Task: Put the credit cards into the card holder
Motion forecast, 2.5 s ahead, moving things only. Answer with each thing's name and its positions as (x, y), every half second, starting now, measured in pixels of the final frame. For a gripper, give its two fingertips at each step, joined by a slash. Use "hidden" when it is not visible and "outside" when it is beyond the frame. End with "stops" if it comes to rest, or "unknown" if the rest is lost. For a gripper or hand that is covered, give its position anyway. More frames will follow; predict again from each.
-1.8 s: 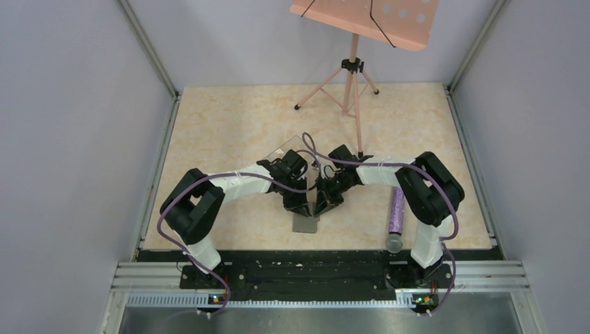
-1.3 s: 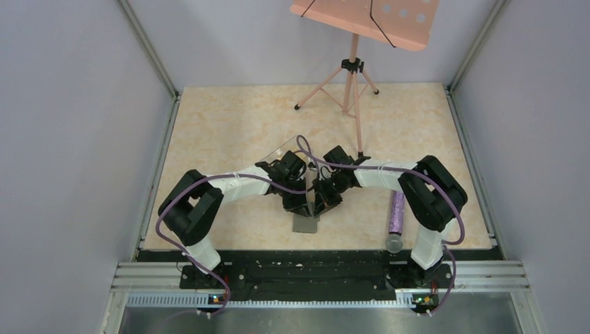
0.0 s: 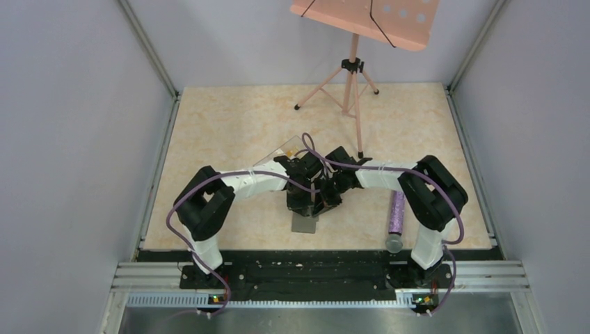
robot's left gripper: (304, 215)/(304, 215) (292, 193)/(308, 194) (267, 182)/(283, 172) (235, 175)/(255, 164) (201, 182)/(226, 176) (199, 165)/(223, 160)
robot's right gripper: (313, 216)/(313, 216) (308, 207)/(315, 205) (327, 187)/(343, 188) (363, 170)/(384, 174) (393, 183)/(418, 187) (402, 160)/(427, 165)

